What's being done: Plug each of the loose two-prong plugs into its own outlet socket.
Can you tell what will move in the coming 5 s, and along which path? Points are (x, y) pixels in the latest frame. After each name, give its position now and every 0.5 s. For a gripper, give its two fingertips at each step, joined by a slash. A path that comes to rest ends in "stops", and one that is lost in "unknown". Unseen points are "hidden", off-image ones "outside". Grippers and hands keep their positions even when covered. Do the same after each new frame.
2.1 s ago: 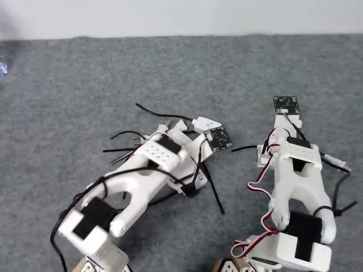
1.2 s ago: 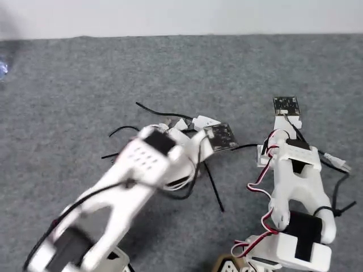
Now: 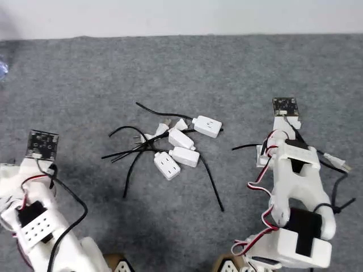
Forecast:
white outlet socket with cord: (10, 174) (17, 160) (18, 158) (18, 158) (18, 158) (18, 158) (18, 158) hidden hidden hidden (18, 158)
white outlet socket with cord: (183, 156) (183, 156) (183, 156) (183, 160) (183, 163) (183, 163) (182, 164) (146, 163) (93, 161) (41, 161) (19, 180)
white outlet socket with cord: (166, 164) (166, 164) (166, 164) (166, 167) (166, 171) (166, 174) (167, 176) (163, 179) (158, 180) (153, 182) (153, 182)
white outlet socket with cord: (182, 140) (182, 140) (182, 140) (182, 140) (182, 140) (183, 140) (184, 140) (186, 140) (190, 139) (193, 138) (193, 138)
left gripper: (5, 170)/(35, 179) (96, 154)/(145, 150) (137, 155)/(174, 147) (155, 158)/(181, 150) (162, 162)/(186, 154) (167, 165)/(192, 160) (173, 168)/(198, 165) (139, 165)/(163, 163) (85, 158)/(107, 157) (32, 153)/(54, 153) (5, 167)/(25, 167)

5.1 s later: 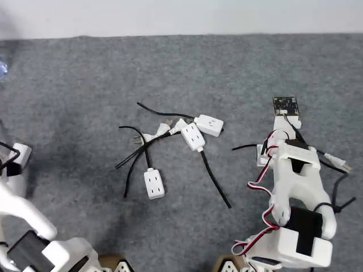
white outlet socket with cord: (16, 182) (35, 185) stops
white outlet socket with cord: (153, 182) (153, 182) (153, 182) (151, 182) (144, 183) (128, 176) (107, 163) (24, 162) (18, 171) (25, 176) (23, 177)
left gripper: (1, 169)/(22, 169) (39, 165)/(79, 167) (111, 165)/(154, 170) (134, 174)/(168, 176) (133, 177)/(157, 177) (120, 169)/(141, 170) (99, 153)/(120, 156) (11, 154)/(32, 156) (4, 155)/(36, 154) (61, 142)/(110, 137) (153, 133)/(199, 124)

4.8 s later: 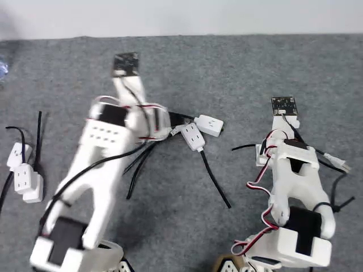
white outlet socket with cord: (193, 138) (193, 138) (193, 140) (182, 146) (156, 137) (89, 136) hidden hidden hidden hidden hidden
left gripper: (139, 129)/(191, 120) (173, 138)/(210, 130) (180, 139)/(203, 131) (172, 138)/(193, 136) (147, 126)/(168, 126) (79, 124)/(101, 122) (18, 142)/(30, 134) (0, 158)/(12, 144) (0, 165)/(36, 153) (6, 209)/(61, 202) (6, 219)/(58, 216)
right gripper: (278, 165)/(295, 164) (278, 165)/(295, 164) (278, 165)/(295, 164) (278, 165)/(295, 164) (278, 165)/(295, 164) (278, 165)/(295, 164) (278, 165)/(295, 164) (278, 165)/(295, 164) (278, 165)/(295, 164) (238, 142)/(254, 131) (195, 139)/(204, 122)

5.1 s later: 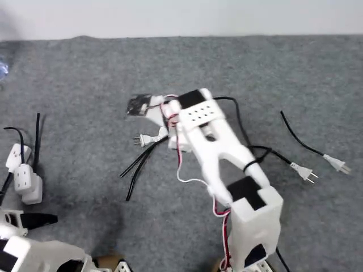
white outlet socket with cord: hidden (208, 126) (208, 126) (209, 125) (213, 128) (218, 134) stops
white two-prong plug with cord: (149, 139) (149, 139) hidden (149, 130) (150, 133) (151, 136) stops
white two-prong plug with cord: (164, 131) (164, 131) (163, 130) (166, 125) (169, 136) (171, 136) (194, 117) (256, 125) (327, 141) (353, 157) (351, 163)
white two-prong plug with cord: (180, 126) (180, 126) (180, 126) (181, 122) (184, 129) hidden (199, 143) (204, 145) (211, 148) (214, 149) (214, 149)
right gripper: (186, 139)/(194, 120) (164, 145)/(168, 122) (164, 138)/(168, 120) (168, 131)/(171, 120) (172, 140)/(173, 129) (174, 140)/(174, 130) (200, 120)/(201, 111) (263, 129)/(264, 119) (335, 146)/(335, 136) (348, 149)/(351, 135) (274, 140)/(277, 124)

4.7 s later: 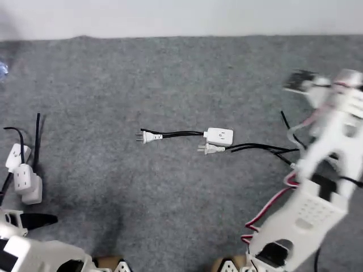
white outlet socket with cord: (218, 137) (218, 137) (218, 137) (218, 141) (205, 152) (194, 164) (196, 168) (192, 162) (192, 161) stops
white two-prong plug with cord: (151, 137) (151, 137) (151, 137) (151, 143) (151, 148) (151, 148) hidden hidden (151, 148) (151, 148) hidden
white two-prong plug with cord: (214, 149) (214, 149) (214, 149) (213, 152) (206, 161) (199, 174) (196, 180) (190, 177) stops
right gripper: (338, 146)/(343, 130) (231, 137)/(233, 119) (219, 146)/(221, 128) (219, 149)/(220, 131) (205, 161)/(204, 142) (193, 174)/(191, 154) (194, 179)/(193, 159) (188, 176)/(187, 156) (187, 182)/(185, 164) (189, 184)/(187, 170) (191, 184)/(189, 173)

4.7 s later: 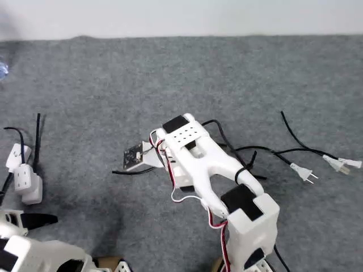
white two-prong plug with cord: (188, 177) (192, 179) (195, 181) (262, 151) (290, 153) stops
left gripper: (6, 221)/(58, 219) (6, 221)/(58, 219) (6, 221)/(58, 219) (6, 221)/(58, 219) (6, 221)/(58, 219) (10, 206)/(65, 207) (78, 154)/(124, 181) (147, 161)/(178, 195) (162, 150)/(192, 182) (170, 143)/(199, 172) (156, 138)/(186, 165)
right gripper: (189, 183)/(187, 172) (193, 184)/(191, 173) (196, 186)/(194, 175) (265, 155)/(266, 145) (297, 161)/(302, 150) (302, 163)/(311, 147) (269, 165)/(287, 160) (264, 169)/(282, 168) (262, 167)/(281, 165) (260, 167)/(279, 165) (259, 168)/(278, 165)

